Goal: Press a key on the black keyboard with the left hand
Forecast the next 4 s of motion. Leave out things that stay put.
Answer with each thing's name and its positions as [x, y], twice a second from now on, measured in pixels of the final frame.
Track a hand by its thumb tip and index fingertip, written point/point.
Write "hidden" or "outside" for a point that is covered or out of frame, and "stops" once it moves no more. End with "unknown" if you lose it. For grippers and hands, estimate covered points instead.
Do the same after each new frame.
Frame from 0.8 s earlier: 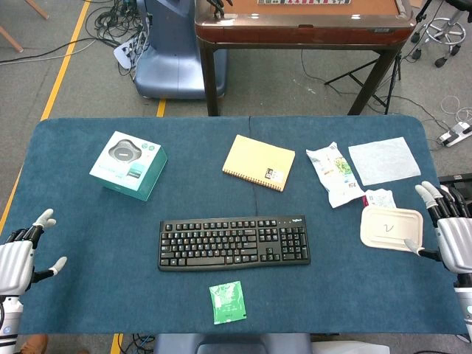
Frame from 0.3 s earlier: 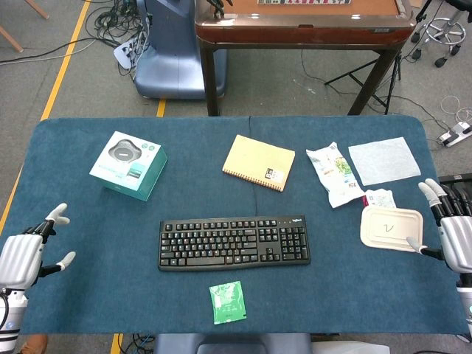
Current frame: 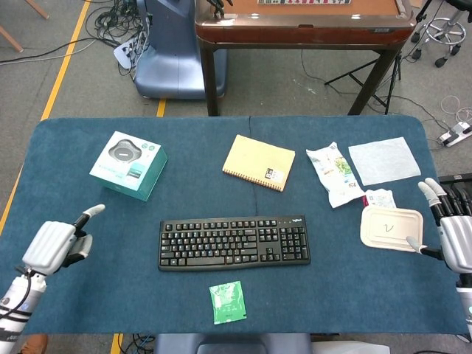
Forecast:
left robot hand: [89, 237]/[103, 206] [136, 238]/[160, 219] [162, 238]/[184, 224] [171, 237]/[191, 223] [178, 236]/[197, 223] [179, 238]/[199, 225] [177, 235]/[197, 221] [156, 222]/[171, 201] [101, 218]/[100, 180]
right robot hand: [409, 238]/[420, 184] [408, 238]/[418, 184] [411, 240]/[423, 186] [413, 242]/[426, 187] [416, 243]/[429, 189] [419, 244]/[432, 190] [420, 244]/[434, 190] [419, 243]/[433, 188] [415, 240]/[428, 186]

